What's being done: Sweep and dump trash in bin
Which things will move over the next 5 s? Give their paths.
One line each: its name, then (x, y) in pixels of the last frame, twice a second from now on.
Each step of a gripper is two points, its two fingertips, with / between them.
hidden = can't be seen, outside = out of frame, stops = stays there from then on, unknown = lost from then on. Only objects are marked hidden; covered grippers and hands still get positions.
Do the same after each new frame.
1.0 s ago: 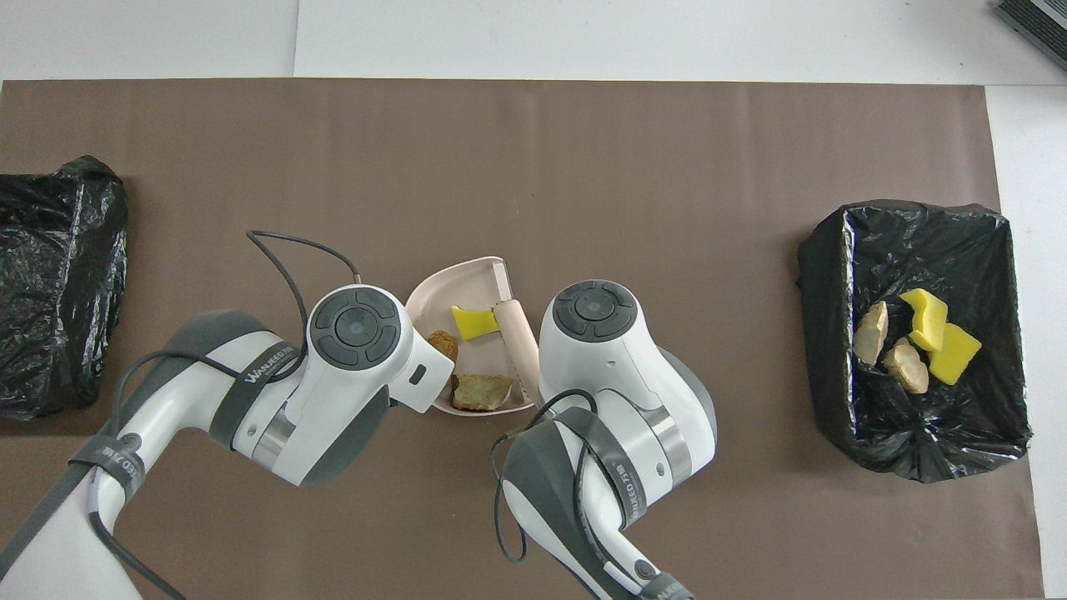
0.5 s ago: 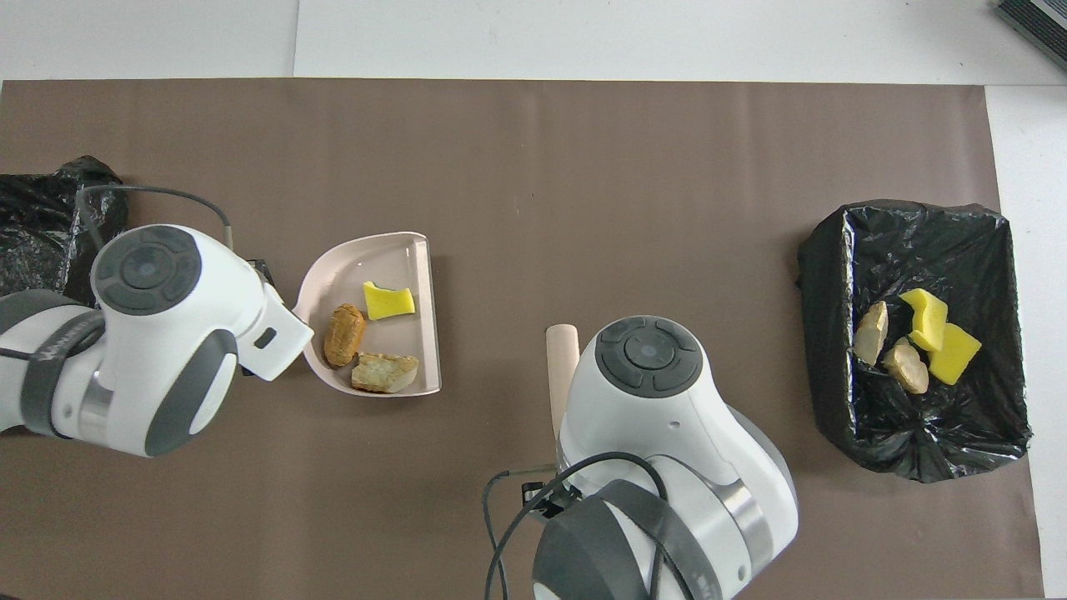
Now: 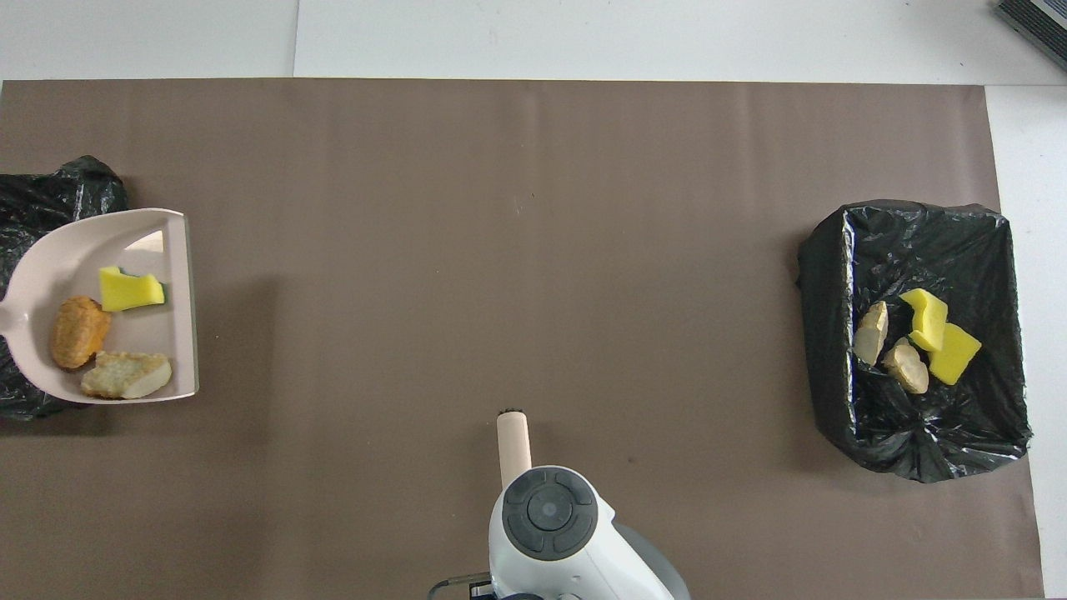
pale pink dustpan: (90, 308) (3, 295) (3, 275) hidden hidden hidden hidden (176, 255) (358, 257) (466, 259) (488, 242)
yellow sponge piece: (130, 290) (8, 282) hidden (9, 310) (22, 343) (22, 343) (22, 343) hidden hidden (22, 343) (22, 343)
orange-brown food nugget: (78, 332) hidden hidden hidden (5, 382) (7, 382) (7, 382) (7, 382) hidden (7, 382) (7, 382)
tan bread piece: (127, 375) (5, 363) hidden hidden hidden hidden hidden hidden hidden hidden hidden
robot's left gripper: outside outside outside outside outside outside outside (83, 287)/(75, 264) (313, 319)/(296, 306) (437, 326)/(417, 320) (499, 288)/(478, 286)
robot's right gripper: (540, 598)/outside (539, 581)/(520, 583) (536, 576)/(518, 577) (548, 563)/(487, 565) (623, 476)/(552, 469) (716, 385)/(644, 367) (872, 313)/(795, 293) (1052, 310)/(961, 298) (1056, 310)/(965, 298) outside/(985, 299) outside/(979, 302)

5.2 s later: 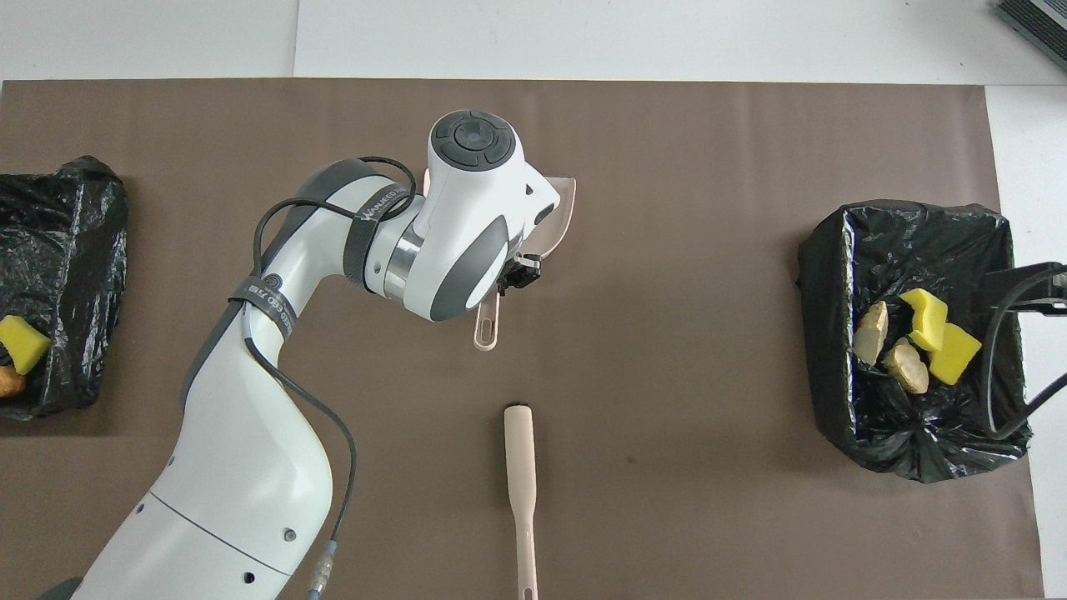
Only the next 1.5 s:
robot's left gripper: (500, 288)/(480, 287) (481, 268)/(436, 265) (298, 240)/(218, 237) (144, 336)/(52, 327)

